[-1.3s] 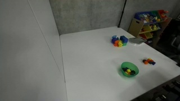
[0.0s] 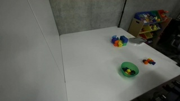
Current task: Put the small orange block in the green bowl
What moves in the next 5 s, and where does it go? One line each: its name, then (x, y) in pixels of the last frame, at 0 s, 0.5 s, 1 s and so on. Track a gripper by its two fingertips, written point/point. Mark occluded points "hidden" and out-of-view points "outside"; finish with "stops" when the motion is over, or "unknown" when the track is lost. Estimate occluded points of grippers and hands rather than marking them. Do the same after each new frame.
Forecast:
small orange block: (146, 63) (146, 63) (146, 63) (146, 63) (146, 63) (146, 63) (146, 63) (146, 63) (146, 63) (142, 62) (139, 60)
small black block: (144, 61) (144, 61) (144, 61) (144, 61) (144, 61) (144, 61) (144, 61) (144, 60) (144, 60) (142, 58) (142, 58)
gripper: outside/(176, 40) (169, 43)/(165, 47) (160, 49)/(155, 52) (154, 51)/(148, 53) (154, 52)/(149, 54) (154, 57)/(147, 59) (152, 61)/(145, 62) (150, 62)/(143, 63) (148, 64)/(143, 64) (145, 64)/(143, 64) (141, 62)/(139, 62)

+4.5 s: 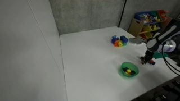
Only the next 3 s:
small orange block: (142, 62) (139, 60) (134, 64) (131, 67) (130, 68) stops
gripper: (145, 64)/(143, 64) (141, 61)/(139, 62) (138, 63)/(136, 64) (143, 60)/(138, 62) (152, 49)/(147, 53) (158, 38)/(155, 43) (170, 41)/(164, 44)

